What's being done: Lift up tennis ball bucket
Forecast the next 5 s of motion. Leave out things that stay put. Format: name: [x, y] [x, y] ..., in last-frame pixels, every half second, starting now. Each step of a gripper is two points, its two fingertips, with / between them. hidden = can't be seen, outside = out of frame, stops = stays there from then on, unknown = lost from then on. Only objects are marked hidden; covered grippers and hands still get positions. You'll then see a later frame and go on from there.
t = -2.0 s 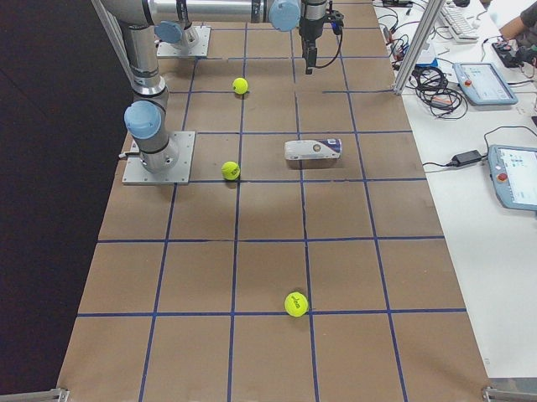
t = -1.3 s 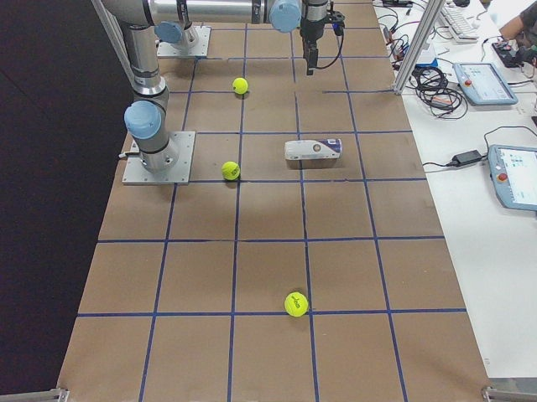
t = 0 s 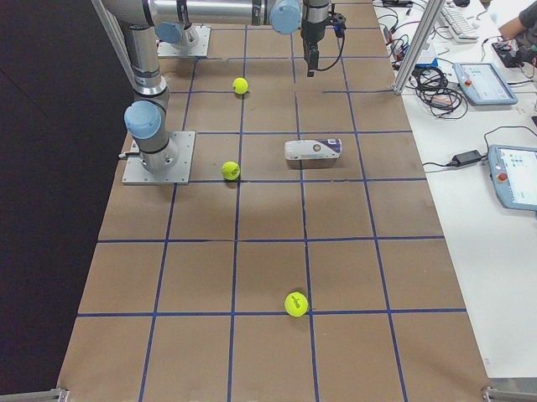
white tennis ball can: [313, 150] [313, 150] [313, 150] [313, 150] [313, 150] [314, 149] [315, 147] [318, 142] [328, 104] [331, 77] [324, 72]
left gripper: [310, 77]/[310, 70] [313, 92]/[313, 84] [316, 107]/[315, 99] [318, 123]/[317, 115] [317, 141]/[317, 131] [317, 152]/[317, 142] [317, 153]/[316, 144] [317, 151]/[316, 142] [330, 111]/[322, 103] [337, 80]/[322, 76] [334, 70]/[316, 72]

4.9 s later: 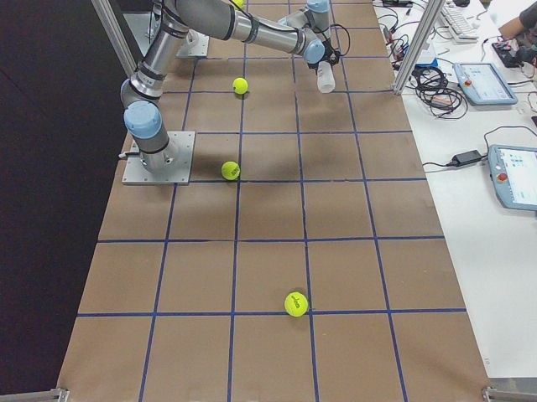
white tennis ball can: [324, 71] [326, 77] [327, 84] [327, 84] [327, 84] [327, 84] [327, 84] [327, 84] [327, 80] [328, 69] [328, 55]
left gripper: [333, 69]/[315, 70] [336, 76]/[316, 79] [339, 83]/[316, 87] [347, 80]/[324, 81] [356, 77]/[332, 74] [346, 76]/[327, 71] [327, 75]/[316, 69] [308, 75]/[305, 67] [303, 76]/[303, 68] stops
right gripper: outside outside outside outside outside outside outside [331, 66]/[315, 67] [331, 60]/[318, 61] [333, 49]/[320, 50] [335, 36]/[321, 36]

